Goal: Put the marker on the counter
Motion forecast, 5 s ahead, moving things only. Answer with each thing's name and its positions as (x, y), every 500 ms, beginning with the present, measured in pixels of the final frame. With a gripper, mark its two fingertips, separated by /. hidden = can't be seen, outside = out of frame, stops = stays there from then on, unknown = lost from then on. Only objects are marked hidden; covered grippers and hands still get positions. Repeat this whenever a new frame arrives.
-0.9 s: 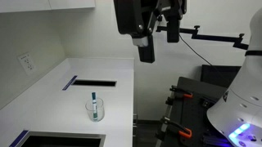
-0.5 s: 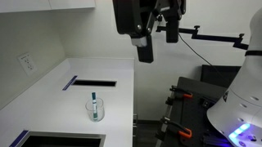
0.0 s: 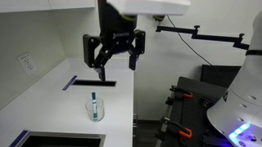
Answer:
green and white marker: (95, 106) (95, 106) (95, 106) (95, 106) (95, 106) (95, 106) (95, 106) (95, 106) (95, 106) (93, 101) (94, 88)
gripper: (130, 69)/(103, 78) (118, 84)/(99, 91) (102, 99)/(91, 103) (104, 96)/(87, 103) (103, 94)/(84, 101) (101, 97)/(86, 103) (102, 101)/(88, 105) (99, 102)/(89, 105) (97, 103)/(91, 105) (93, 98)/(90, 99) (97, 84)/(93, 84)

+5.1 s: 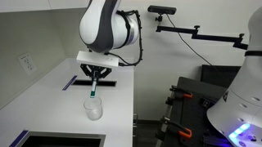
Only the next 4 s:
green and white marker: (94, 85) (99, 82) (94, 79) (90, 88) (88, 93) stops
gripper: (97, 83)/(93, 82) (104, 81)/(101, 79) (99, 78)/(97, 76) (95, 87)/(93, 85) (93, 93)/(91, 91) (95, 98)/(87, 92) (95, 95)/(84, 88) (101, 96)/(86, 91) (105, 92)/(90, 87)

